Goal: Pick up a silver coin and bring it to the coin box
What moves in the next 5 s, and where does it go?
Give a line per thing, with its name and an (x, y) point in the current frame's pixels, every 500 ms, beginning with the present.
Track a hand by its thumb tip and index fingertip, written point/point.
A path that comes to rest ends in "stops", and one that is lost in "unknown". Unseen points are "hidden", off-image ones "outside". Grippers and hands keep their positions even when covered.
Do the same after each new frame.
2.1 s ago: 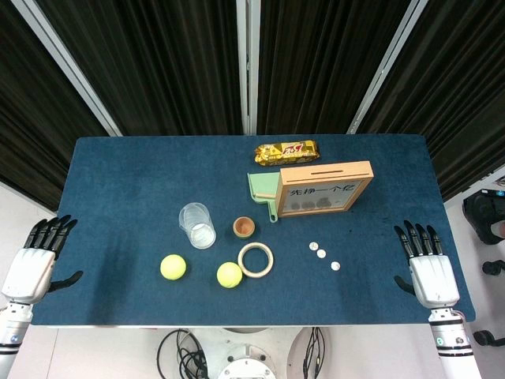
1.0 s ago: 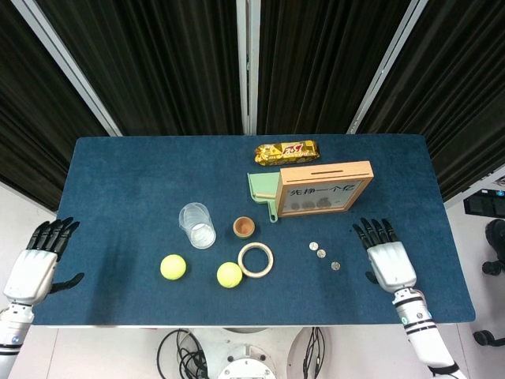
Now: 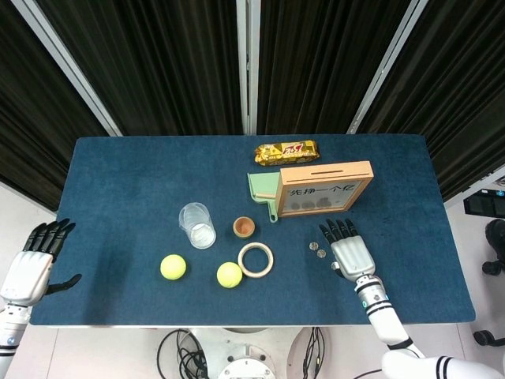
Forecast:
right robot hand: (335, 269)/(320, 226) (335, 269)/(320, 226) (335, 269)/(320, 230) (335, 269)/(323, 238) (335, 269)/(327, 248) (336, 270)/(331, 257) (337, 271)/(334, 263) stops

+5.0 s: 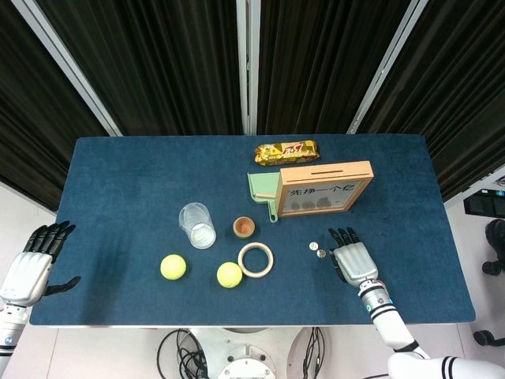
silver coin: hidden hidden hidden (337, 227) (332, 190) (331, 173) (331, 170) (331, 170) (331, 172) (331, 172) hidden
right robot hand: (336, 268)/(335, 265) (336, 268)/(335, 264) (334, 261)/(333, 257) (338, 230)/(336, 225) (333, 192)/(332, 187) (331, 175)/(330, 171) (331, 171)/(330, 167) (331, 172)/(330, 168) (332, 173)/(331, 169) (332, 173)/(330, 163) (332, 172)/(327, 145)

